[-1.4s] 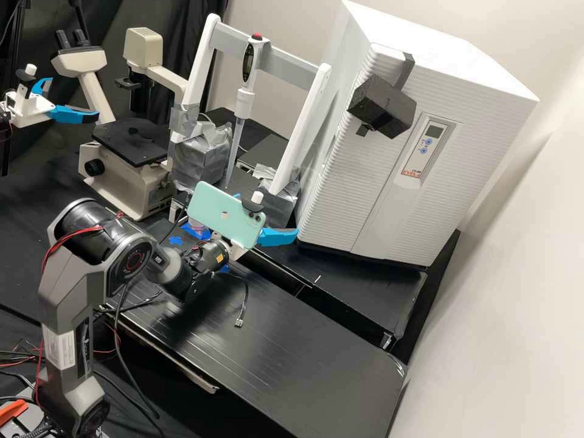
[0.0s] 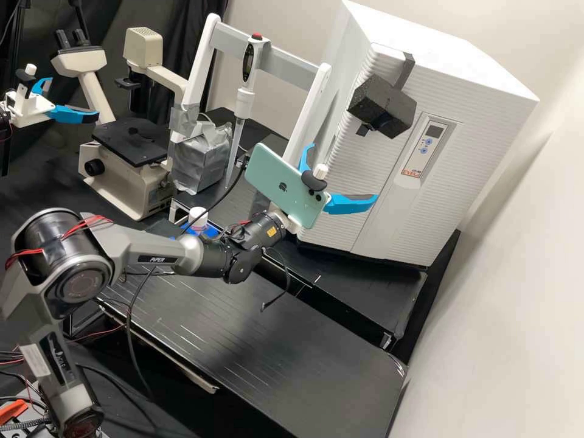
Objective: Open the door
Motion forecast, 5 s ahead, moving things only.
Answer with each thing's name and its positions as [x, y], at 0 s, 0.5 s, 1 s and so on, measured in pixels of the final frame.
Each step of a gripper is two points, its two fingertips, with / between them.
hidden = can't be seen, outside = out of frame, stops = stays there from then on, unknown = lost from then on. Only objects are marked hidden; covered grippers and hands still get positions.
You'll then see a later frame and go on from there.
white ribbed incubator door: [408, 159] [408, 159] [408, 159] [408, 159] [408, 159] [408, 159] [409, 160] [415, 169] [421, 177] [427, 184] [432, 189]
right gripper with blue fingers: [315, 143]/[378, 195] [321, 141]/[379, 189] [328, 140]/[381, 183] [334, 141]/[377, 177] [336, 141]/[368, 167] [337, 143]/[361, 161] [339, 147]/[360, 163] [349, 165]/[367, 179] [359, 183]/[375, 196] [333, 179]/[355, 195] [284, 161]/[316, 181]

